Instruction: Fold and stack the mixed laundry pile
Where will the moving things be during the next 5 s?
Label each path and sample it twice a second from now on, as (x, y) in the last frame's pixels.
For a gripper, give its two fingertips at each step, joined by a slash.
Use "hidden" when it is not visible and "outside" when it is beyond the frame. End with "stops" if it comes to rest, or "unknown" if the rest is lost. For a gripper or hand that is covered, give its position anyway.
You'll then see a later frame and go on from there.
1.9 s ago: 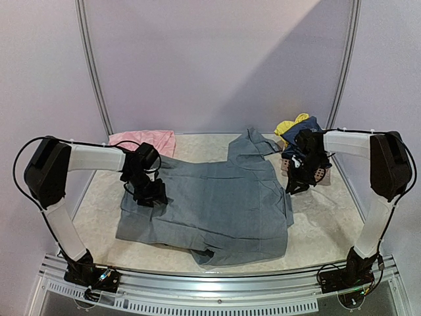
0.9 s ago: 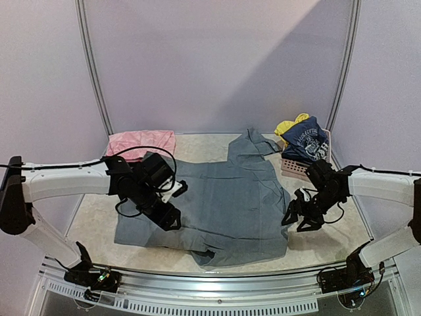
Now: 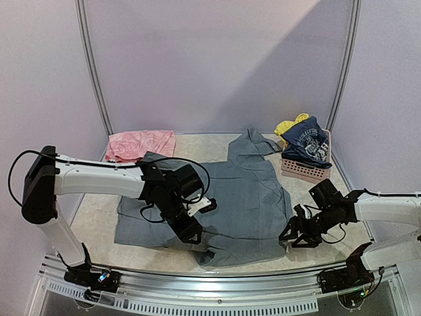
grey long-sleeved shirt: (214, 204) (214, 204) (214, 204) (213, 204) (213, 204) (208, 200) (203, 193) (201, 188) stops
robot's left gripper: (190, 232)/(199, 243) (191, 234)/(200, 244) (192, 240)/(200, 251) (202, 257)/(209, 269) (216, 260)/(216, 260) (217, 248)/(217, 248) (214, 203)/(214, 203) (209, 185)/(209, 185) (204, 180)/(205, 180) (180, 168)/(190, 168) (161, 185)/(175, 191)
robot's right gripper: (280, 239)/(292, 246) (277, 245)/(283, 248) (278, 244)/(279, 244) (282, 243)/(282, 243) (282, 240)/(282, 240) (283, 222)/(283, 222) (278, 188)/(278, 188) (269, 170)/(272, 171) (261, 161)/(277, 166) (252, 199)/(268, 200) (258, 195)/(275, 196)

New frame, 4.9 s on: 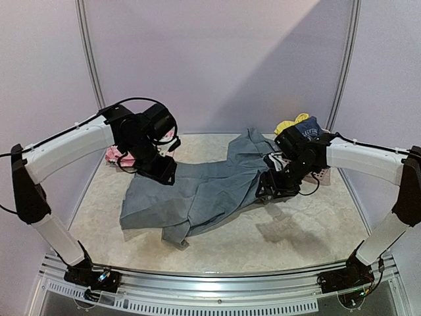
grey long-sleeved shirt: (201, 187) (201, 187) (201, 187) (201, 187) (203, 190) (204, 187) (203, 186) (203, 187) (203, 187) (203, 187) (216, 181)
robot's left gripper: (160, 179)/(174, 184) (169, 217)/(184, 223) (177, 234)/(191, 242) (182, 240)/(182, 240) (217, 237)/(217, 237) (250, 205)/(250, 205) (254, 192)/(254, 192) (253, 197)/(253, 197) (254, 196)/(254, 196) (249, 200)/(255, 198) (164, 191)/(179, 189)
robot's right gripper: (257, 195)/(274, 196) (264, 201)/(282, 202) (279, 211)/(297, 210) (285, 211)/(305, 211) (293, 201)/(314, 206) (295, 171)/(311, 180) (276, 171)/(291, 182) (261, 178)/(274, 196) (245, 186)/(255, 200) (246, 191)/(246, 192) (281, 162)/(281, 162)

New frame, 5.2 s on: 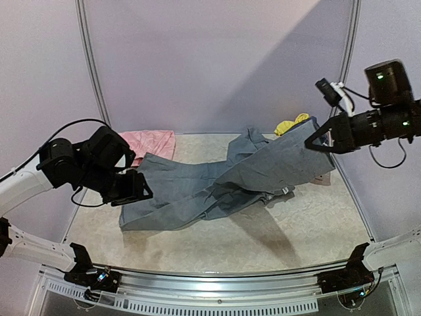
grey long-sleeved shirt: (220, 179) (239, 174) (230, 192) (221, 210) (224, 211) (226, 211) (226, 210) (226, 208) (228, 198) (232, 189) (223, 189)
robot's left gripper: (137, 199)/(153, 195) (120, 214)/(136, 210) (113, 224)/(130, 221) (111, 233)/(125, 231) (116, 250)/(129, 248) (118, 258)/(128, 256) (122, 256)/(124, 255) (121, 249)/(121, 249) (119, 235)/(119, 235) (125, 212)/(125, 212) (128, 201)/(128, 201)
robot's right gripper: (305, 144)/(305, 144) (346, 126)/(346, 126) (352, 161)/(352, 161) (297, 185)/(297, 185) (311, 182)/(311, 182) (316, 179)/(316, 179) (316, 180)/(317, 180) (313, 173)/(313, 172) (313, 135)/(313, 135) (305, 112)/(305, 112) (287, 102)/(287, 102)

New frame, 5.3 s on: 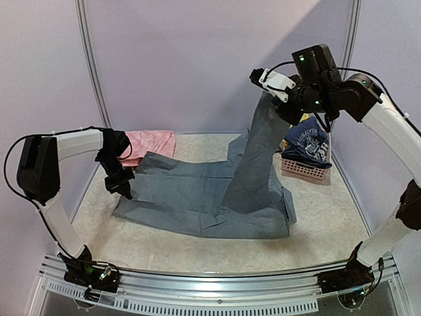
robot's left gripper: (130, 198)/(130, 198) (124, 199)/(130, 196) (110, 195)/(132, 186) (107, 194)/(130, 184) (111, 197)/(134, 188) (111, 196)/(134, 186) (113, 196)/(135, 186) (115, 194)/(136, 185) (120, 192)/(139, 182) (148, 181)/(165, 175) (192, 193)/(203, 193)
robot's right gripper: (274, 102)/(274, 102) (264, 107)/(264, 107) (258, 114)/(258, 114) (243, 126)/(244, 126) (218, 141)/(218, 140) (198, 157)/(198, 157) (186, 162)/(186, 162) (190, 151)/(190, 151) (177, 161)/(187, 162) (211, 154)/(224, 155) (259, 180)/(266, 179)

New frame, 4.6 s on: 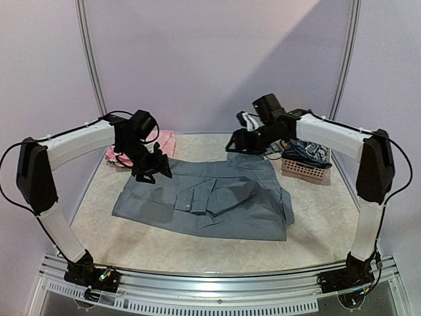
robot's left gripper: (155, 182)/(172, 177) (194, 195)/(205, 196) (197, 204)/(206, 206) (198, 210)/(206, 213) (197, 209)/(206, 213) (201, 210)/(206, 213) (201, 209)/(201, 209) (182, 193)/(182, 193) (145, 182)/(145, 182) (137, 176)/(137, 176) (125, 181)/(131, 187)
robot's right gripper: (226, 150)/(238, 152) (261, 185)/(267, 184) (266, 215)/(268, 214) (268, 224)/(269, 223) (269, 227)/(270, 226) (269, 228)/(270, 228) (269, 229)/(270, 228) (269, 229)/(269, 229) (268, 229)/(269, 229) (271, 226)/(275, 225) (274, 214)/(278, 213)

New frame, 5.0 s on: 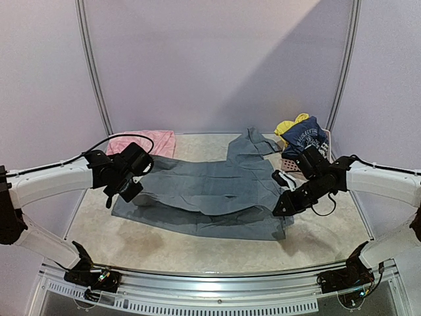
robot's left gripper: (125, 180)/(131, 187) (109, 180)/(136, 184) (127, 220)/(143, 218) (135, 228)/(145, 226) (145, 220)/(145, 220) (138, 182)/(139, 182) (135, 195)/(135, 195) (137, 183)/(137, 183) (135, 188)/(135, 188) (131, 198)/(132, 198) (123, 197)/(133, 201)
robot's right gripper: (274, 214)/(278, 213) (265, 198)/(269, 198) (261, 195)/(266, 195) (262, 197)/(267, 196) (263, 194)/(268, 193) (261, 187)/(266, 186) (260, 186)/(265, 186) (258, 186)/(263, 185) (255, 190)/(261, 189) (254, 192)/(260, 192) (255, 194)/(260, 193)

